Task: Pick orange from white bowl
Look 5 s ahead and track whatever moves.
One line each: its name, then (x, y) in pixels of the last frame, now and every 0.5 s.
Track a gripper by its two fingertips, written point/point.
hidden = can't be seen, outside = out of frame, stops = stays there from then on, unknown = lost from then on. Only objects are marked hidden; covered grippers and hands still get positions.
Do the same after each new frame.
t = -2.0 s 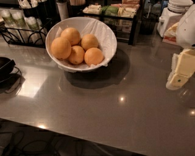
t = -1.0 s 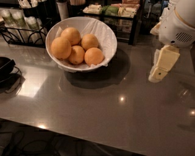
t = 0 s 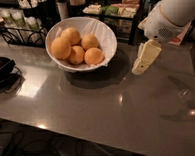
robot gripper: (136, 73)/(139, 27) (125, 68)/(132, 26) (118, 67)/(127, 27) (116, 67)/(126, 27) (110, 65)/(121, 28) (104, 64)/(116, 29) (96, 65)/(110, 32) (93, 64)/(108, 33) (85, 63)/(102, 34) (86, 63)/(102, 34) (85, 62)/(100, 34)

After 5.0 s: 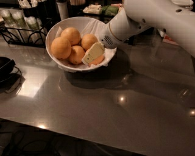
robot gripper: (85, 62)/(100, 34) (83, 64)/(98, 37) (82, 64)/(97, 39) (81, 65)/(97, 40) (80, 65)/(96, 40) (81, 66)/(96, 42) (82, 68)/(97, 45) (86, 66)/(97, 49) (86, 66)/(97, 49) (87, 66)/(98, 49) (88, 65)/(99, 48)

